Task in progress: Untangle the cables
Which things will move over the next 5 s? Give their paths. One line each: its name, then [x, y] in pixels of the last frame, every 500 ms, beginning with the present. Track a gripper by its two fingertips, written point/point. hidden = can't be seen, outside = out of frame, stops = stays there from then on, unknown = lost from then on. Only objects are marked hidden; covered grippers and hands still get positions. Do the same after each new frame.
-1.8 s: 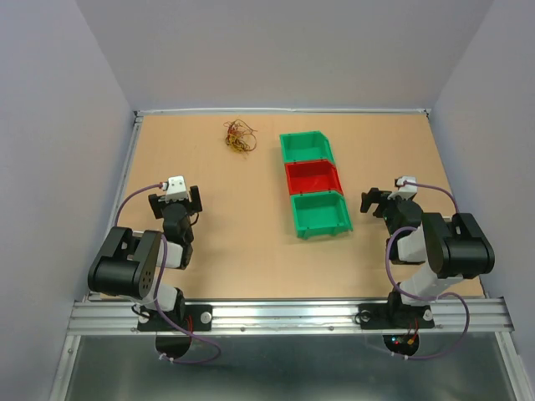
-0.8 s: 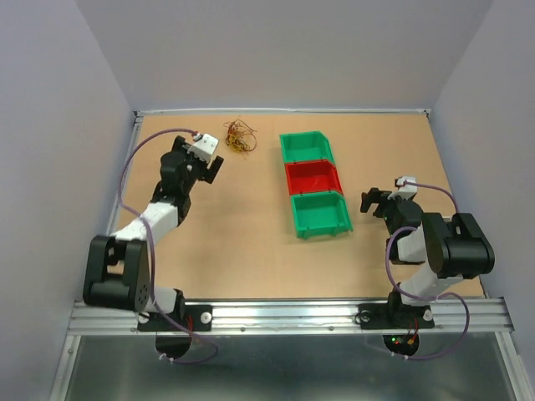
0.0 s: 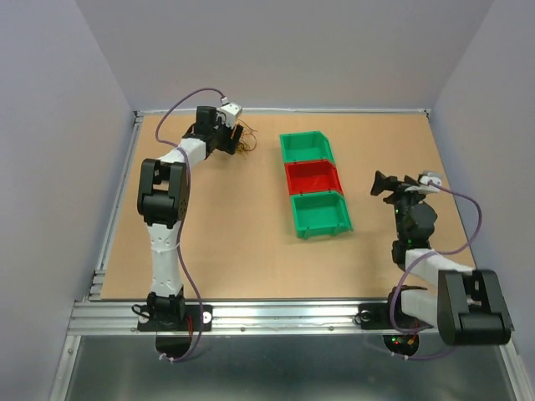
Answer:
tangled cable bundle: [240, 137] [241, 140] [243, 154] [244, 172] [245, 179] [247, 180] [249, 182] [254, 187] [254, 188] [252, 186] [229, 169]
joined green and red bins: [314, 183] [314, 183] [314, 183] [314, 183] [314, 183] [314, 176] [319, 157] [323, 151] stops
thin yellow cable: [239, 140] [241, 142] [244, 156] [245, 174] [246, 180] [249, 181] [251, 183] [256, 187] [256, 188] [254, 186] [251, 166]
thin yellow cable: [238, 140] [239, 143] [241, 157] [242, 175] [243, 182] [245, 183] [248, 185] [252, 190] [252, 190] [249, 188] [224, 170]
thin red cable: [241, 135] [242, 139] [244, 153] [244, 172] [245, 179] [248, 179] [250, 182] [255, 186] [255, 187] [253, 186] [230, 168]
robot's left gripper: [223, 138]/[238, 146] [236, 141]/[237, 142] [238, 158]/[238, 158] [235, 173]/[235, 173] [237, 178]/[237, 178] [240, 179]/[240, 179] [242, 180]/[242, 180] [247, 185]/[247, 185] [247, 185]/[247, 185] [244, 183]/[244, 183] [210, 162]/[210, 162]
robot's right gripper: [380, 170]/[406, 175] [396, 152]/[417, 160] [371, 124]/[391, 128] [302, 165]/[319, 161] [284, 174]/[297, 169] [290, 175]/[291, 175] [297, 149]/[299, 149] [281, 152]/[295, 147] [267, 179]/[274, 167] [257, 182]/[257, 182] [301, 152]/[301, 152]

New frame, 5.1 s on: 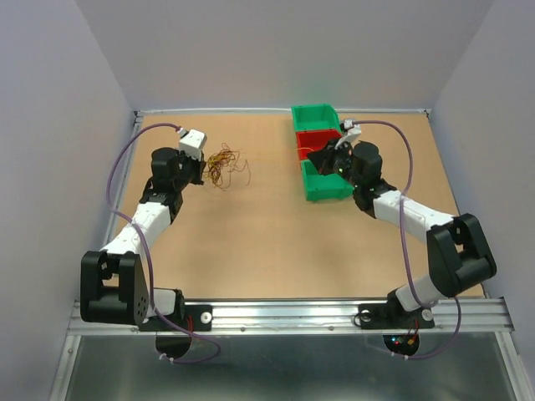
tangled cable bundle: [224, 165] [209, 163] [245, 190] [267, 205] [270, 208] [272, 208] [257, 202] [232, 183] [246, 181] stops
thin yellow cable: [250, 162] [279, 153] [303, 177] [313, 183] [320, 172] [330, 168] [403, 175] [406, 195] [323, 171] [316, 143] [328, 130]
thin yellow cable: [219, 166] [206, 164] [243, 193] [265, 209] [270, 211] [271, 210] [256, 204] [230, 187] [243, 182] stops
thin red cable: [225, 165] [209, 162] [247, 188] [268, 203] [272, 207] [273, 207] [258, 201] [234, 182] [247, 179] stops
robot's left gripper: [205, 162]/[205, 162] [194, 161]/[194, 161] [186, 156]/[197, 159] [242, 169]/[256, 190] [284, 193]/[291, 214] [289, 196]/[294, 210] [271, 187]/[272, 188] [233, 163]/[233, 163] [239, 164]/[241, 167] stops
robot's right gripper: [309, 152]/[309, 152] [339, 149]/[339, 149] [363, 157]/[363, 157] [324, 176]/[324, 176] [345, 166]/[345, 166] [352, 165]/[352, 165] [437, 181]/[437, 181] [409, 171]/[409, 171] [342, 149]/[342, 149] [327, 94]/[327, 94] [342, 68]/[342, 68]

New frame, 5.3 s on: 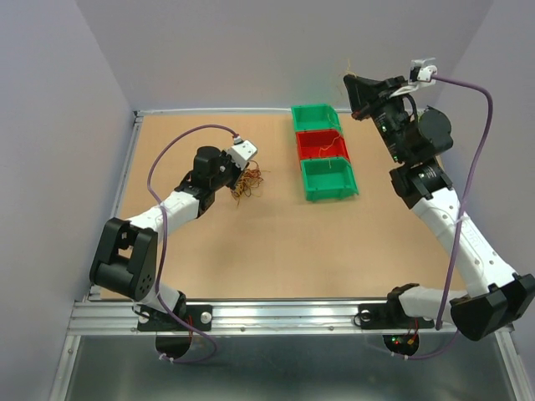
joined green and red bins: [323, 151] [323, 151] [323, 151] [323, 151] [323, 151] [320, 152] [316, 154] [305, 155] stops
thin yellow cable: [336, 122] [333, 144] [330, 162] [326, 168] [323, 172] [318, 174] [313, 176] [297, 177] stops
robot's right gripper: [349, 73]/[349, 73] [342, 122]/[342, 122] [336, 150]/[336, 150] [323, 178]/[323, 178] [316, 173]/[316, 173] [316, 174]/[316, 174] [294, 186]/[294, 186] [280, 178]/[290, 173] [292, 176]/[307, 168] [297, 171]/[313, 161] [279, 179]/[292, 161]

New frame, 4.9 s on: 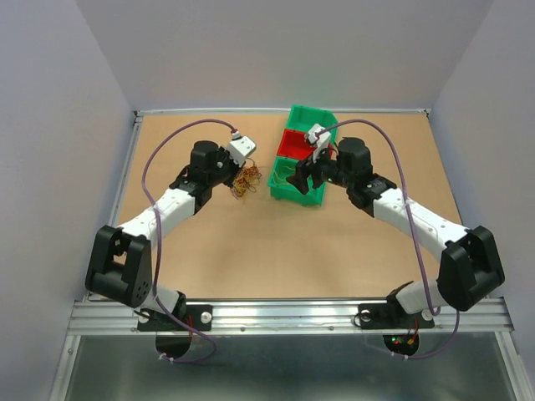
tangled cable bundle: [246, 179] [244, 182] [248, 199] [240, 203] stops
thin yellow cable: [243, 180] [242, 180] [242, 180] [213, 114] [213, 103] [240, 157] [246, 170] [243, 166] [259, 156] [283, 149] [291, 153]
thin red cable: [247, 178] [246, 181] [250, 198] [243, 202] [245, 202] stops
robot's left gripper: [241, 167]/[241, 167] [241, 164]/[241, 164] [241, 155]/[241, 155] [174, 55]/[174, 55] [188, 68]/[188, 68] [225, 136]/[225, 136] [239, 147]/[239, 147] [236, 146]/[236, 146] [226, 140]/[232, 143] [218, 135]/[238, 145] [221, 138]/[241, 148]
robot's right gripper: [285, 178]/[299, 163] [266, 186]/[275, 167] [223, 192]/[229, 170] [224, 190]/[225, 185] [224, 193]/[230, 173] [244, 191]/[254, 162] [241, 189]/[253, 164] [239, 176]/[240, 173] [245, 166]/[245, 166] [281, 133]/[281, 133] [281, 150]/[281, 150]

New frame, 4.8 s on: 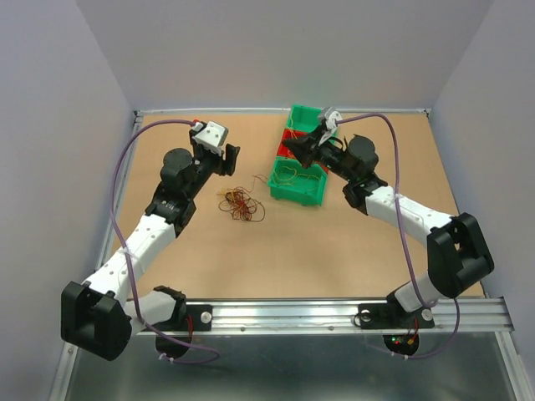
thin yellow cable: [289, 152] [294, 154] [290, 164] [288, 173] [289, 175] stops
thin red cable: [246, 198] [246, 198] [246, 198] [246, 198] [246, 198] [246, 198] [246, 198] [246, 198] [247, 194] [250, 183] [248, 170]
robot's left gripper: [219, 137]/[239, 147] [221, 137]/[241, 147] [222, 137]/[242, 148] [224, 138]/[243, 149] [227, 140]/[245, 152] [228, 141]/[246, 153] [236, 151]/[255, 166] [250, 173]/[262, 185] [255, 184]/[255, 184] [251, 158]/[251, 158] [253, 136]/[253, 136]
robot's right gripper: [283, 140]/[283, 140] [288, 150]/[288, 150] [287, 176]/[287, 176] [281, 183]/[281, 183] [284, 188]/[286, 186] [284, 178]/[290, 172] [288, 174]/[300, 164] [303, 168]/[323, 156] [298, 172]/[316, 158] [273, 190]/[282, 169] [221, 194]/[229, 178]

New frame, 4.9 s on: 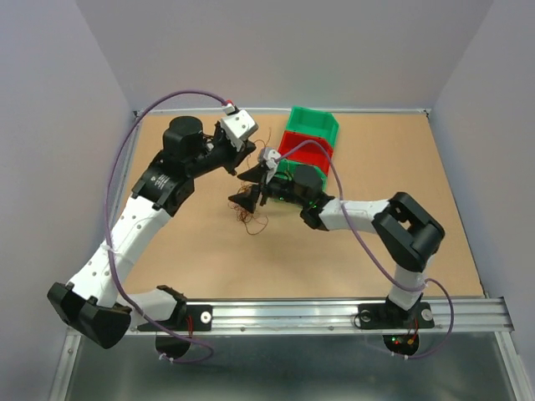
tangled cable bundle: [248, 207] [239, 200] [229, 193] stops
thin red cable: [252, 173] [223, 150] [194, 126] [197, 130] [221, 151] [246, 172] [246, 188] [273, 203] [278, 177] [294, 150] [308, 135]
robot's left gripper: [255, 146]/[255, 146] [175, 33]/[175, 33] [173, 46]/[173, 46] [207, 95]/[207, 95] [234, 130]/[234, 130] [245, 140]/[245, 140] [247, 128]/[247, 128] [260, 157]/[260, 157] [270, 169]/[270, 169] [275, 158]/[275, 158] [299, 140]/[299, 140]
robot's right gripper: [228, 195]/[236, 176] [217, 196]/[222, 185] [229, 200]/[237, 178] [243, 201]/[254, 175] [244, 209]/[254, 178] [227, 208]/[233, 181] [230, 205]/[230, 205] [274, 207]/[274, 207] [285, 148]/[285, 148] [308, 105]/[308, 105] [310, 99]/[310, 99]

